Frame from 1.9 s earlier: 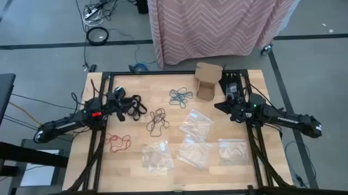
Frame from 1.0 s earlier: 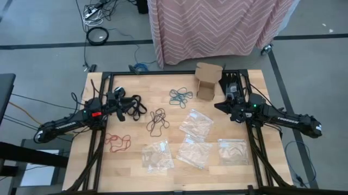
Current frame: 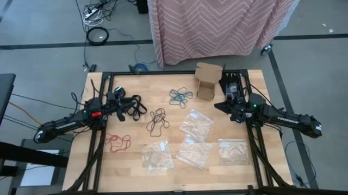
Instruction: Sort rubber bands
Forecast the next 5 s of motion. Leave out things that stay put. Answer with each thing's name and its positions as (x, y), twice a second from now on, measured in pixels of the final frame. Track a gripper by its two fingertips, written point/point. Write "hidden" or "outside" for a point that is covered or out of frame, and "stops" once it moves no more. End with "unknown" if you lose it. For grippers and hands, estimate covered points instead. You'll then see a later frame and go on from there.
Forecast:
robot's left gripper: (135, 99)/(136, 103) (134, 97)/(135, 101) (132, 94)/(133, 98) (134, 97)/(136, 101) (133, 96)/(134, 98) (132, 93)/(131, 96) (121, 77)/(121, 81) (134, 75)/(136, 79) (143, 91)/(144, 95) (145, 106)/(146, 110) (146, 121)/(146, 125)
robot's right gripper: (215, 106)/(214, 105) (215, 106)/(214, 105) (216, 98)/(216, 97) (216, 96)/(217, 95) (216, 95)/(217, 94) (225, 84)/(224, 84) (228, 75)/(227, 74) (211, 73)/(211, 72) (204, 97)/(205, 96) (189, 125)/(189, 124) (177, 141)/(177, 140)

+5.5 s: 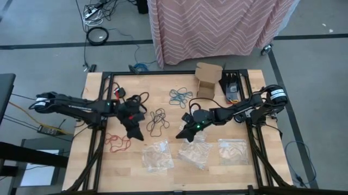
clear zip bag: (196, 125) (196, 125) (196, 125) (196, 125) (196, 125) (196, 125) (196, 125) (191, 130) (182, 124) (178, 120) (178, 119)
robot's left gripper: (143, 138)/(144, 141) (161, 128)/(161, 130) (165, 122)/(165, 124) (165, 121)/(165, 124) (165, 118)/(165, 120) (165, 117)/(165, 120) (165, 118)/(165, 120) (165, 117)/(165, 120) (164, 115)/(164, 117) (164, 108)/(163, 109) (172, 106)/(172, 108)
robot's right gripper: (176, 137)/(176, 137) (187, 117)/(188, 117) (199, 113)/(201, 112) (200, 119)/(204, 116) (198, 117)/(198, 117) (197, 117)/(199, 115) (198, 119)/(202, 115) (196, 121)/(196, 121) (185, 115)/(185, 115) (181, 108)/(181, 108) (180, 108)/(180, 108)

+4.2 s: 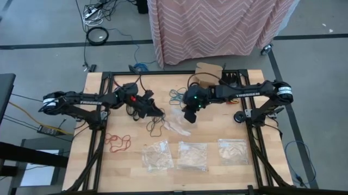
clear zip bag: (178, 121) (178, 120) (178, 118) (177, 117) (177, 116) (174, 115) (170, 113) (168, 110) stops
robot's left gripper: (164, 113)/(163, 114) (168, 104)/(168, 106) (169, 104)/(169, 105) (166, 104)/(166, 105) (165, 105)/(165, 106) (169, 106)/(169, 106) (170, 106)/(170, 106) (164, 106)/(164, 106) (165, 102)/(165, 102) stops
robot's right gripper: (182, 110)/(182, 110) (180, 108)/(180, 108) (180, 108)/(180, 108) (179, 107)/(179, 107) (178, 107)/(178, 107) (176, 107)/(176, 107) (176, 106)/(176, 106) (174, 104)/(175, 102) (176, 100)/(176, 100) (176, 100)/(176, 100) (174, 104)/(174, 104)

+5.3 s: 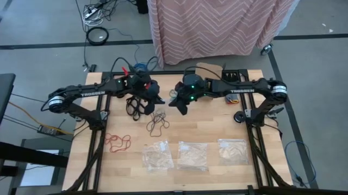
robot's left gripper: (164, 104)/(164, 104) (163, 106)/(163, 106) (163, 104)/(163, 104) (160, 107)/(160, 107) (164, 103)/(164, 103) (169, 105)/(169, 105) (174, 105)/(174, 105) (166, 106)/(166, 106) (166, 105)/(166, 105) (166, 104)/(166, 104) (167, 103)/(167, 103)
robot's right gripper: (169, 105)/(169, 105) (174, 105)/(174, 105) (180, 112)/(180, 108) (179, 111)/(179, 108) (177, 109)/(177, 107) (175, 108)/(175, 108) (178, 108)/(178, 108) (175, 107)/(176, 104) (174, 110)/(174, 108) (173, 108)/(173, 103) (173, 106)/(173, 101)

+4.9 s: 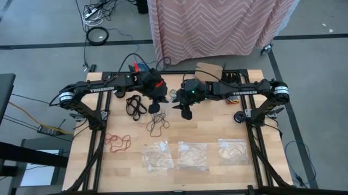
clear zip bag: (168, 108) (168, 108) (168, 108) (168, 107) (169, 104) (170, 102) (173, 103) (175, 108) (172, 108) stops
robot's left gripper: (168, 102)/(168, 102) (167, 103)/(167, 103) (167, 103)/(167, 103) (167, 103)/(167, 103) (169, 102)/(169, 102) (170, 95)/(170, 95) (175, 94)/(175, 94) (180, 99)/(180, 99) (171, 100)/(171, 100) stops
robot's right gripper: (173, 107)/(173, 102) (173, 106)/(173, 101) (172, 109)/(171, 104) (171, 107)/(172, 102) (172, 107)/(172, 102) (172, 110)/(172, 106) (174, 106)/(174, 103) (176, 110)/(175, 108) (175, 109)/(175, 107) (178, 105)/(178, 105) (180, 103)/(180, 103)

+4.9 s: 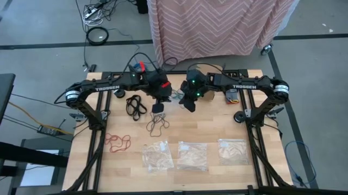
robot's left gripper: (170, 101)/(170, 101) (172, 102)/(172, 102) (170, 103)/(170, 103) (169, 102)/(169, 102) (169, 102)/(169, 102) (169, 103)/(169, 103) (173, 101)/(173, 101) (176, 89)/(176, 89) (177, 99)/(177, 99) (178, 104)/(178, 104) (177, 101)/(177, 101)
robot's right gripper: (180, 103)/(180, 103) (179, 101)/(179, 101) (180, 100)/(180, 100) (179, 103)/(179, 103) (177, 109)/(177, 106) (177, 108)/(177, 103) (176, 108)/(176, 104) (176, 109)/(175, 106) (174, 105)/(174, 103) (175, 103)/(174, 102) (176, 105)/(176, 105)

